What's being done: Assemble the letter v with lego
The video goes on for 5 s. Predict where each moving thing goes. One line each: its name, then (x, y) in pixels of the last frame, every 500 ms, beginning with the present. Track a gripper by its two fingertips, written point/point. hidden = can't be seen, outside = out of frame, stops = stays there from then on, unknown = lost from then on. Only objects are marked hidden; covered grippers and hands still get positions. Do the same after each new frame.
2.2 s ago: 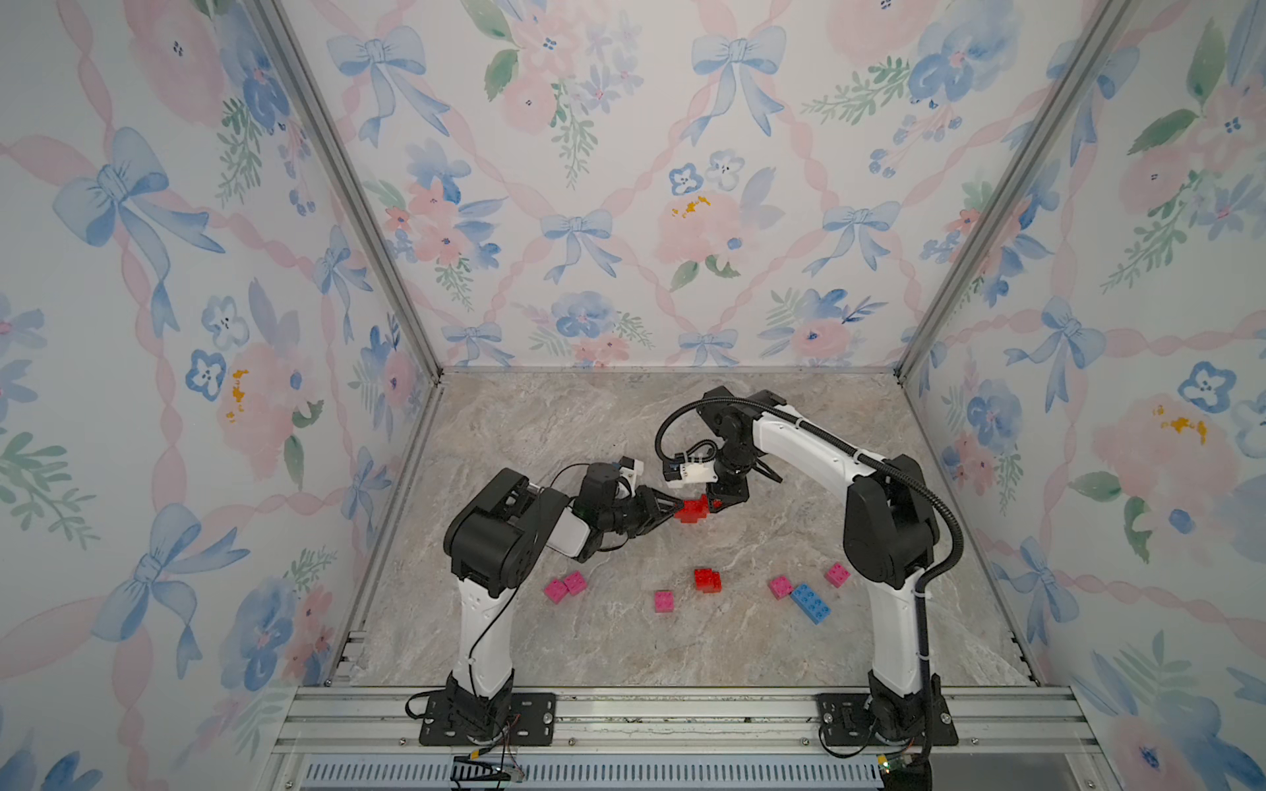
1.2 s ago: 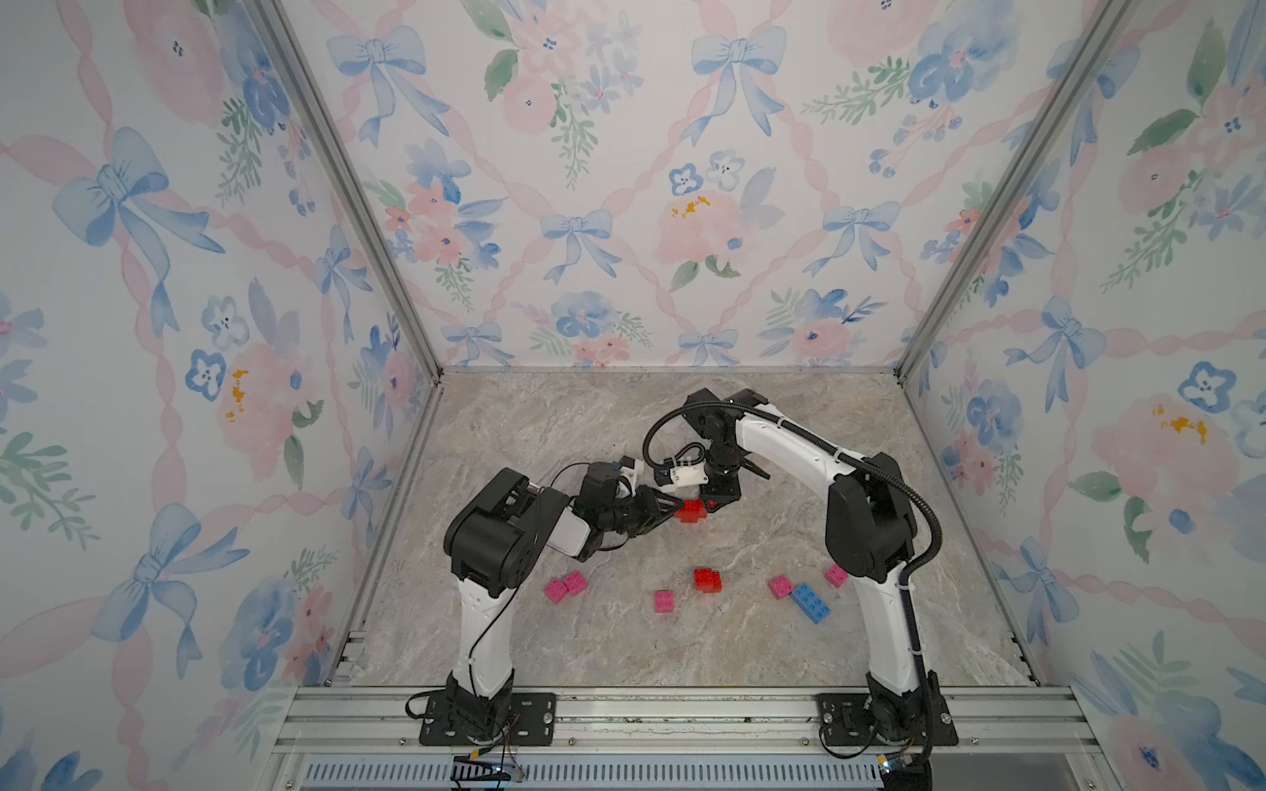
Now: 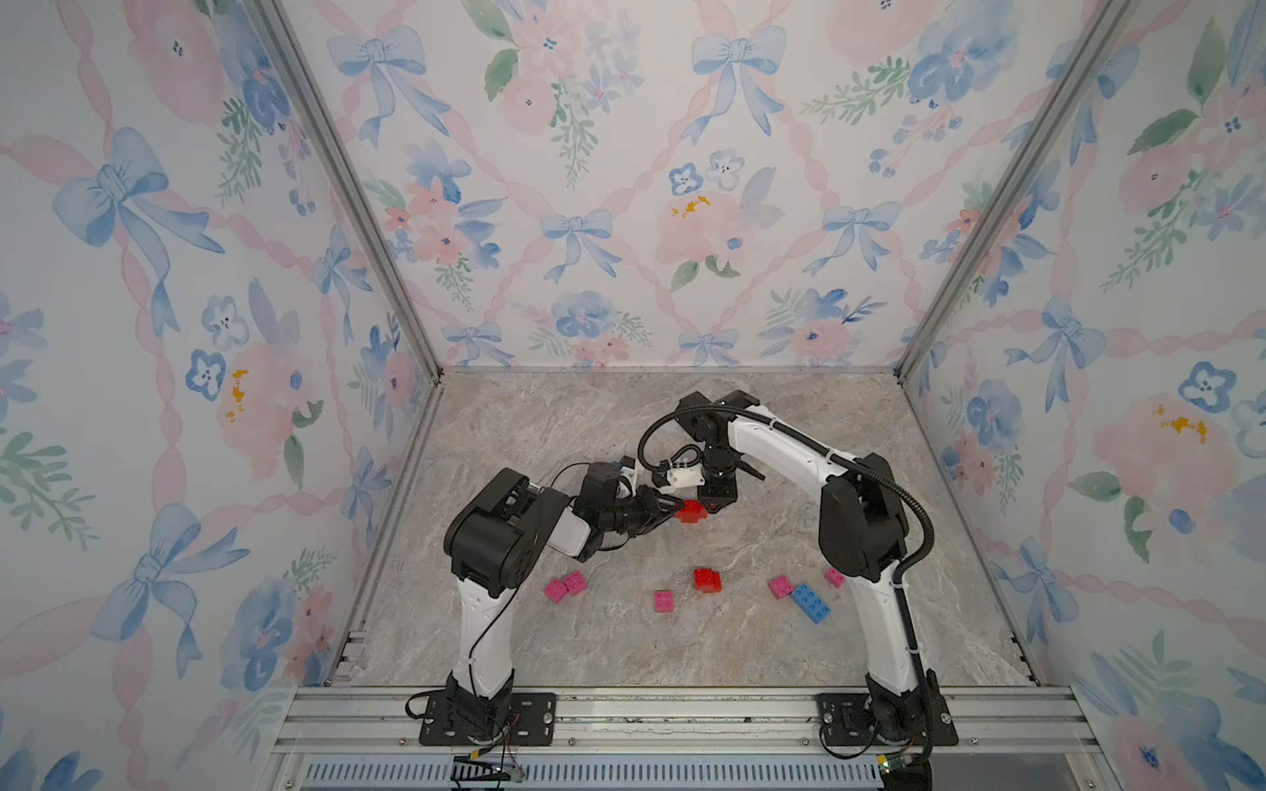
robot's left gripper: (677, 511)/(682, 505) (677, 511)/(682, 505) (678, 512)/(684, 506) (681, 513)/(687, 507) (681, 512)/(687, 507) (681, 513)/(687, 507) (680, 513)/(688, 506) (675, 514)/(689, 502) (684, 511)/(697, 508) (697, 550)/(712, 551) (693, 566)/(710, 568)
robot's right gripper: (712, 510)/(711, 497) (711, 512)/(711, 496) (710, 482)/(732, 447) (718, 475)/(753, 479) (697, 493)/(720, 504) (695, 493)/(712, 504) (694, 498)/(709, 507) stops

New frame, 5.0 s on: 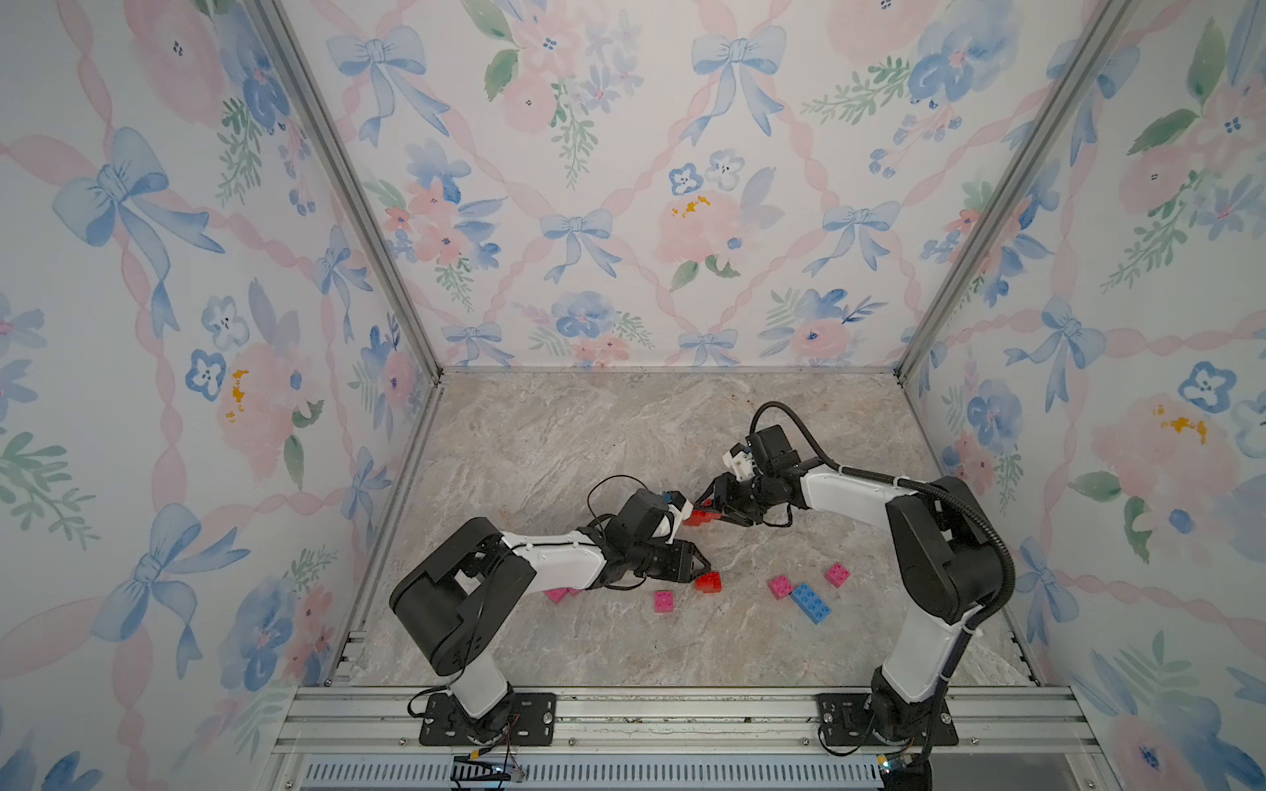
robot's left gripper: (693, 566)/(710, 568) (696, 565)/(716, 568) (698, 584)/(719, 588) (702, 565)/(735, 579) (700, 581)/(725, 597) (703, 581)/(722, 593) (702, 580)/(723, 593) (700, 584)/(720, 596) (701, 581)/(720, 594) (701, 580)/(716, 589) (680, 515)/(694, 523)

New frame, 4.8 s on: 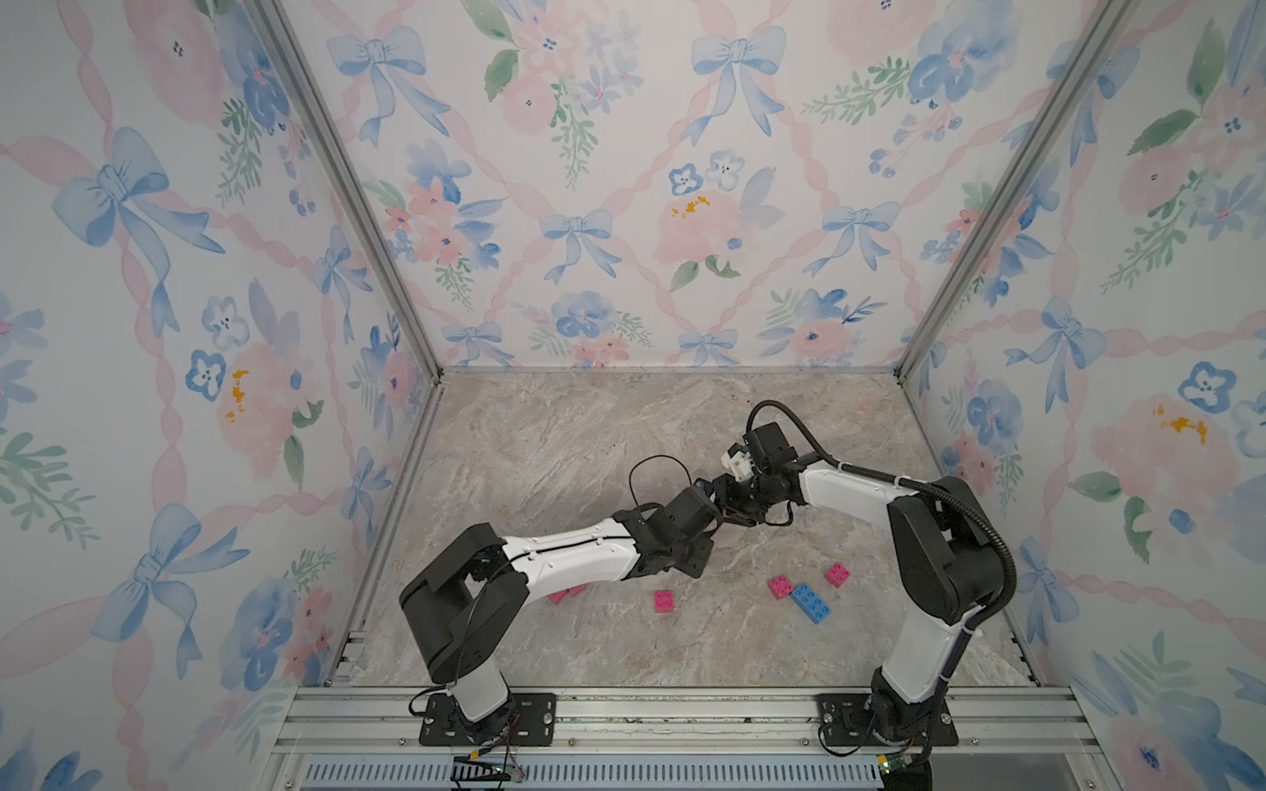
robot's left gripper: (688, 544)/(703, 551) (660, 488)/(674, 497) (658, 480)/(667, 492) (669, 503)/(675, 517) stops

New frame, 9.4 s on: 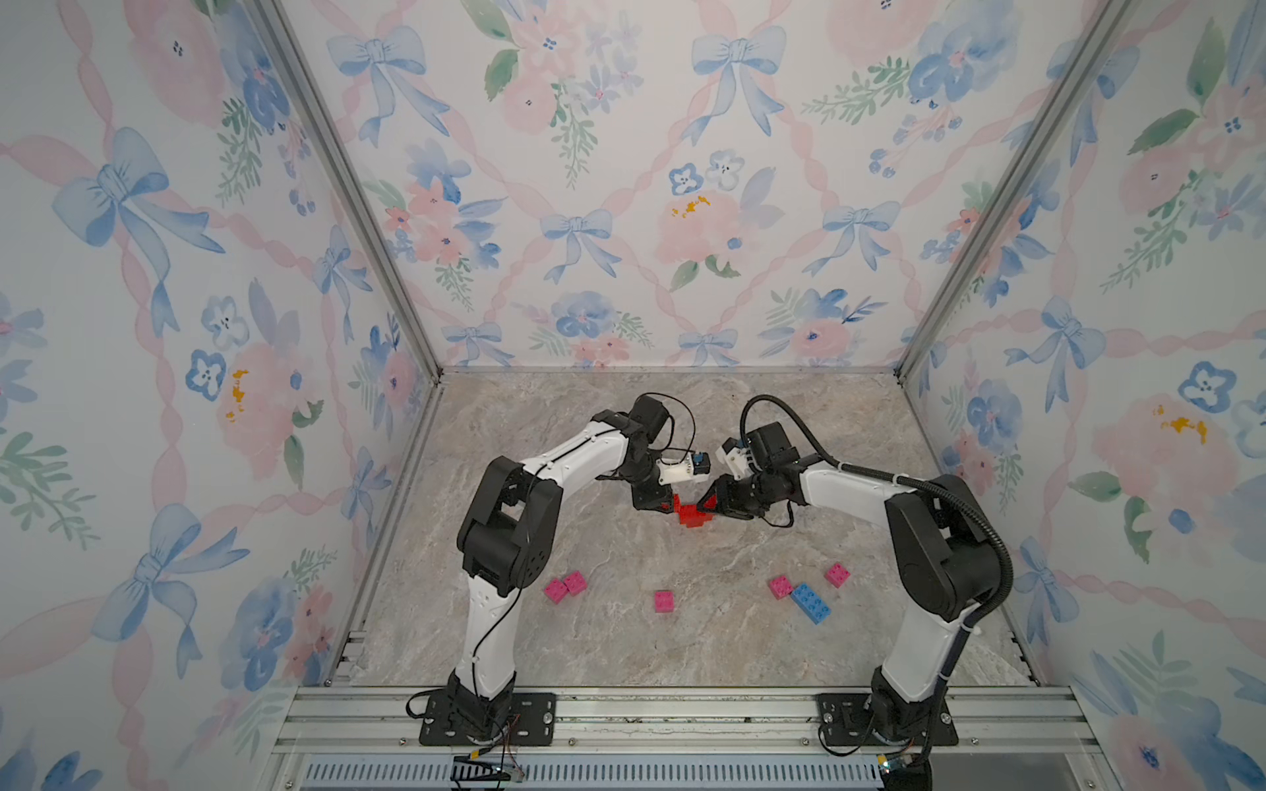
robot's left gripper: (669, 498)/(671, 511) (680, 488)/(682, 501) (677, 500)/(679, 513) (674, 505)/(677, 518) (676, 503)/(680, 516) (676, 505)/(679, 518) (677, 505)/(681, 519) (675, 498)/(684, 528) (684, 439)/(701, 485) (595, 439)/(640, 459) (579, 432)/(618, 441)
robot's right gripper: (700, 507)/(712, 510) (700, 507)/(712, 510) (700, 507)/(712, 510) (700, 507)/(712, 510) (700, 507)/(712, 510) (700, 507)/(713, 510) (701, 506)/(713, 509) (701, 507)/(716, 510) (719, 476)/(754, 478) (707, 498)/(713, 467) (701, 523)/(699, 494)

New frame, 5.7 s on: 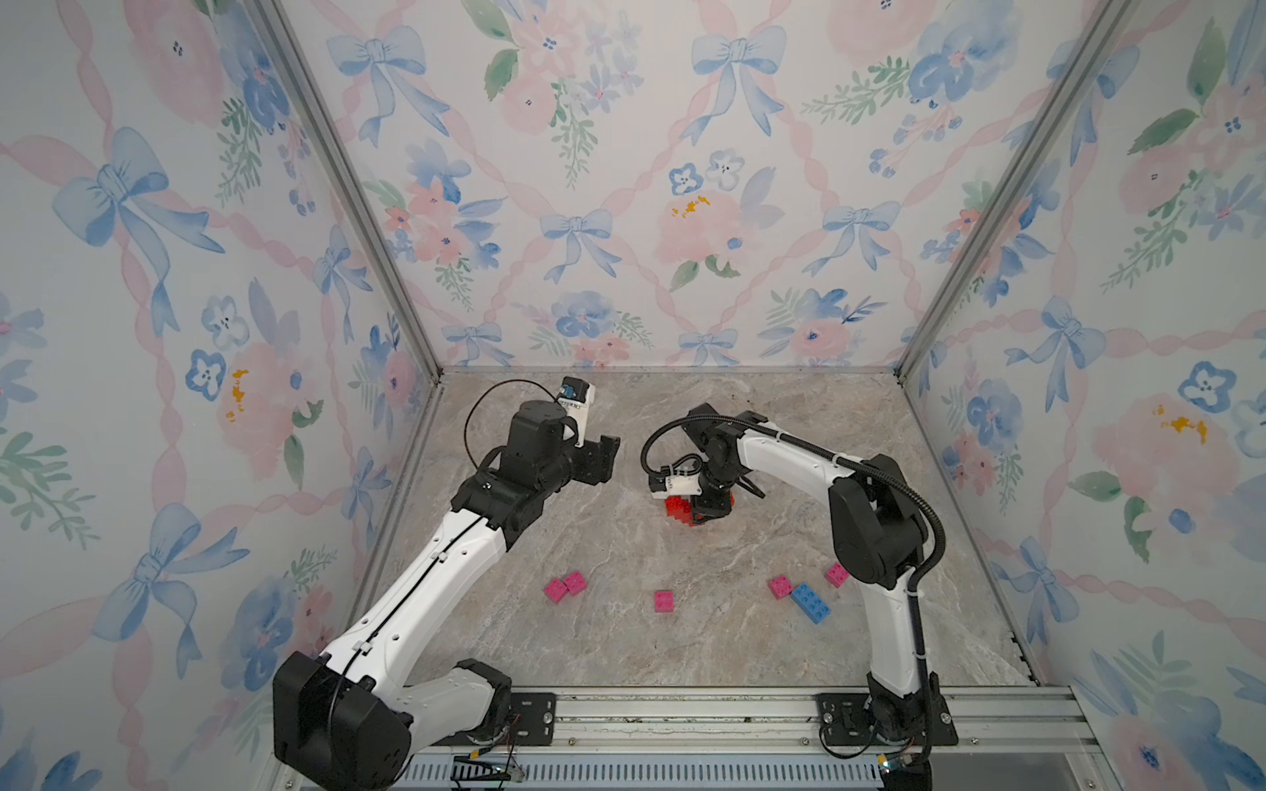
red lego assembly: (708, 508) (708, 512) (718, 530) (712, 538) (712, 538) (713, 523) (714, 504) (716, 477) stops
small red lego piece: (677, 506) (677, 504) (686, 520) (680, 526) (680, 526) (682, 513) (684, 496) (686, 469) stops
robot's left gripper: (580, 432)/(618, 441) (581, 432)/(619, 442) (589, 439)/(626, 450) (596, 440)/(632, 449) (567, 453)/(607, 455) (564, 457)/(605, 458) (565, 457)/(605, 458) (566, 459)/(606, 460) (540, 463)/(578, 459) (546, 544)/(572, 535) (570, 574)/(590, 566)
robot's right gripper: (697, 521)/(695, 503) (697, 523)/(696, 511) (710, 543)/(707, 531) (705, 522)/(711, 492) (701, 557)/(733, 552) (698, 558)/(719, 557) (704, 527)/(719, 527) (698, 496)/(727, 494) (655, 573)/(699, 566) (652, 597)/(679, 595) (683, 570)/(697, 570)

